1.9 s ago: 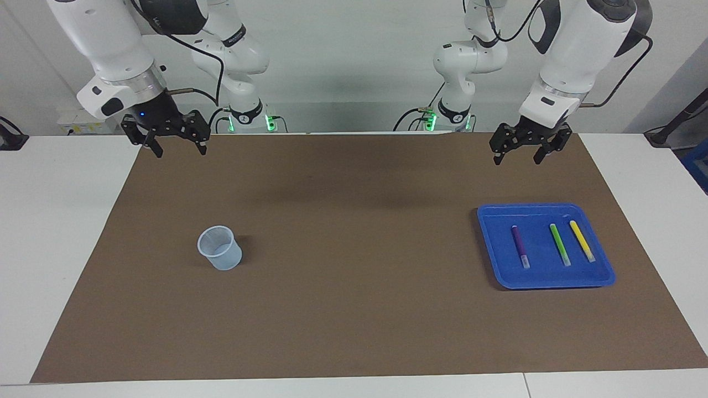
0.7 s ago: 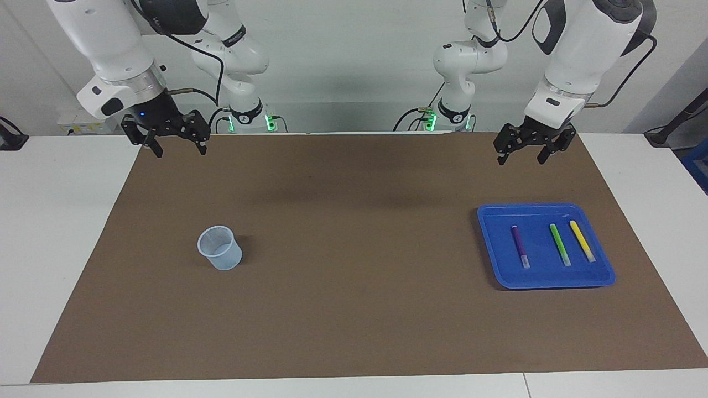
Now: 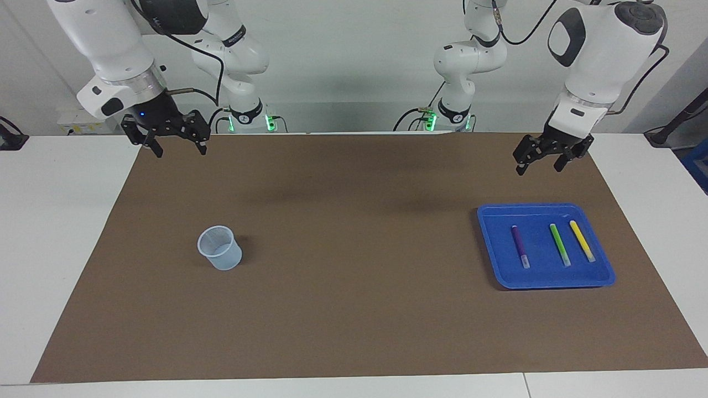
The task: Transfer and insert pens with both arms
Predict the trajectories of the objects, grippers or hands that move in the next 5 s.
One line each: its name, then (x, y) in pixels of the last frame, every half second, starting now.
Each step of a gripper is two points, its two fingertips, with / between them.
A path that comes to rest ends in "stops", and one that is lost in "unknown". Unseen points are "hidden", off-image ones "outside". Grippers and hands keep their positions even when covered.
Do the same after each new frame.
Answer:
purple pen: (520, 247) (520, 247) (520, 247) (520, 247) (520, 247) (520, 247) (520, 247) (520, 247) (519, 245) (515, 238) (495, 228)
robot's left gripper: (522, 172)/(557, 169) (535, 209)/(570, 206) (533, 237)/(566, 235) (520, 250)/(551, 249) (512, 250)/(543, 250) (513, 250)/(537, 250) (512, 252)/(535, 251) (516, 253)/(527, 253) (520, 252)/(525, 252) (525, 246)/(530, 245) (501, 236)/(505, 234)
robot's right gripper: (162, 154)/(202, 152) (162, 154)/(203, 152) (162, 154)/(203, 152) (162, 154)/(203, 152) (162, 154)/(203, 152) (162, 154)/(203, 152) (166, 154)/(205, 152) (171, 150)/(210, 148) (174, 149)/(212, 147) (175, 153)/(213, 150) (177, 156)/(214, 151)

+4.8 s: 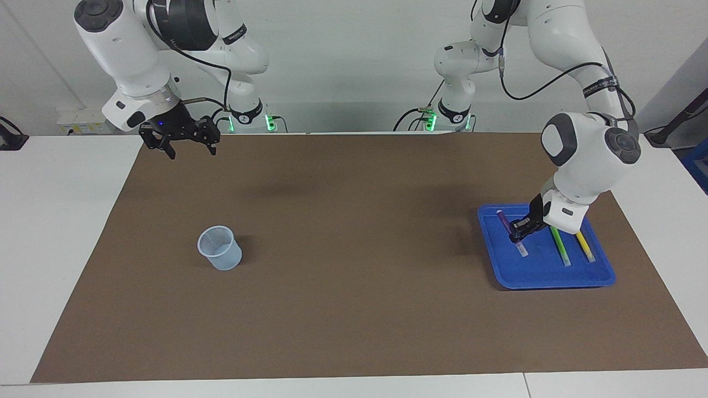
purple pen: (512, 233) (467, 220) (414, 206) (363, 193) (333, 183) (318, 176) (313, 179) stops
robot's left gripper: (514, 240)/(518, 239) (469, 228)/(473, 225) (419, 213)/(421, 210) (366, 201)/(367, 197) (338, 189)/(338, 185) (322, 182)/(322, 178) (318, 186)/(319, 182) stops
robot's right gripper: (175, 156)/(213, 152) (199, 159)/(231, 151) (237, 162)/(262, 149) (283, 165)/(307, 147) (295, 170)/(319, 153) (291, 177)/(313, 161) (296, 177)/(311, 166) (291, 174)/(304, 164) stops

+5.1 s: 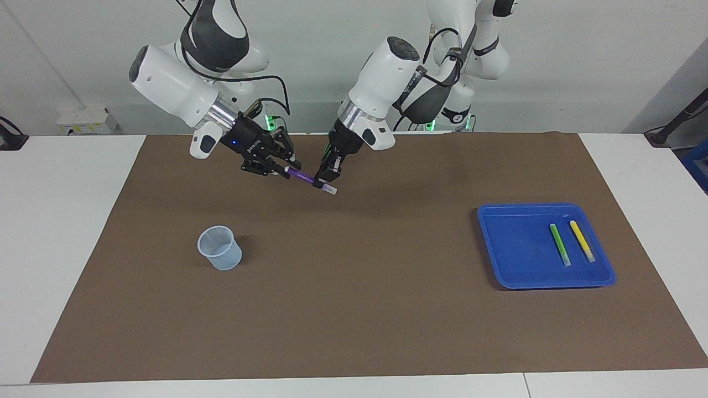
purple pen: (311, 180) (311, 180) (310, 181) (299, 184) (282, 188) (244, 197) (207, 209) (201, 222) (210, 238) stops
robot's left gripper: (316, 187)/(316, 183) (316, 187)/(316, 183) (316, 189)/(316, 185) (316, 192)/(316, 182) (329, 195)/(329, 181) (375, 203)/(377, 189) (439, 212)/(444, 200) (496, 220)/(503, 211) (541, 226)/(554, 222) (558, 240)/(573, 238) (561, 253)/(574, 253)
robot's right gripper: (290, 176)/(300, 168) (291, 175)/(299, 169) (293, 174)/(299, 170) (293, 175)/(298, 171) (282, 178)/(287, 174) (231, 191)/(238, 188) (187, 196)/(194, 194) (190, 210)/(198, 207) (194, 223)/(203, 220) (184, 219)/(208, 211) (171, 186)/(198, 177)

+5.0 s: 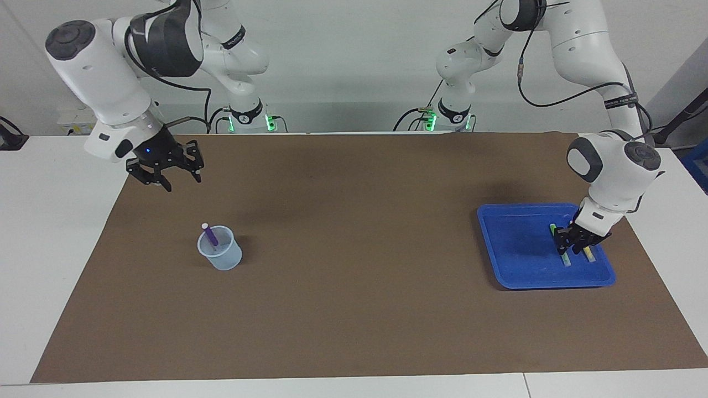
green pen: (560, 244) (560, 244) (560, 244) (564, 242) (557, 238) (509, 232) (445, 225) (372, 202) (332, 193) (315, 187) (305, 183)
robot's left gripper: (562, 253)/(576, 252) (563, 251)/(576, 251) (555, 251)/(569, 251) (560, 250)/(566, 250) (561, 245)/(567, 244) (524, 242)/(528, 239) (447, 235)/(450, 230) (374, 210)/(375, 205) (339, 202)/(338, 197) (321, 197)/(320, 192) (309, 192)/(308, 187)
robot's right gripper: (171, 188)/(198, 180) (187, 176)/(211, 167) (233, 179)/(256, 173) (232, 179)/(254, 173) (233, 179)/(254, 172) (232, 178)/(254, 172) (232, 177)/(254, 171) (248, 180)/(268, 172) (278, 178)/(302, 167) stops

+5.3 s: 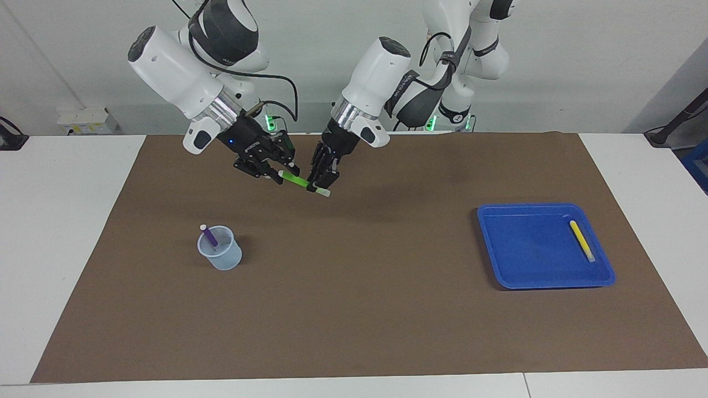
green pen: (304, 184) (303, 183) (301, 183) (301, 182) (301, 182) (297, 183) (268, 186) (216, 200) (213, 222) (216, 239) (218, 240)
robot's left gripper: (309, 193)/(308, 188) (308, 193)/(307, 188) (306, 192)/(305, 188) (306, 193)/(304, 188) (306, 193)/(304, 188) (315, 200)/(311, 187) (368, 217)/(364, 203) (410, 233)/(404, 214) (449, 239)/(449, 218) (491, 228)/(508, 214) (526, 220)/(558, 217)
robot's right gripper: (282, 181)/(298, 174) (283, 181)/(297, 174) (284, 181)/(295, 176) (286, 180)/(293, 176) (287, 180)/(293, 176) (284, 179)/(291, 176) (260, 182)/(268, 179) (206, 197)/(214, 194) (198, 217)/(205, 214) (195, 227)/(211, 221) (172, 217)/(210, 205)

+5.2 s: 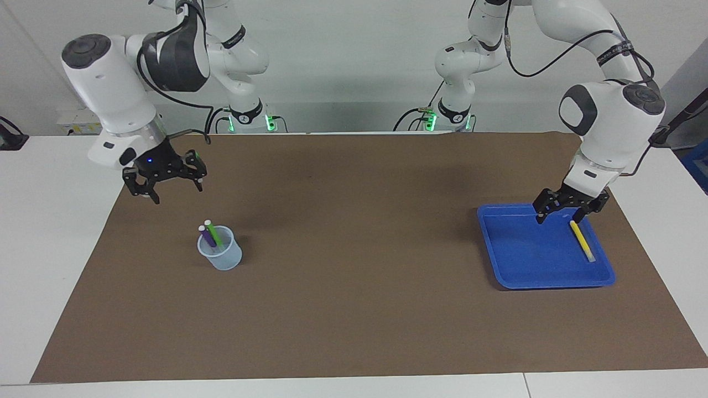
robot's left gripper: (540, 221)/(574, 220) (563, 239)/(600, 240) (567, 246)/(602, 247) (561, 245)/(594, 245) (556, 243)/(588, 244) (554, 244)/(586, 244) (546, 248)/(576, 247) (556, 247)/(589, 246) (560, 244)/(593, 244) (560, 243)/(592, 244) (555, 243)/(587, 245)
robot's right gripper: (160, 201)/(200, 190) (142, 162)/(184, 151) (141, 163)/(182, 154) (143, 161)/(183, 152) (143, 159)/(183, 150) (139, 157)/(179, 149) (133, 155)/(174, 148) (137, 155)/(177, 148) stops

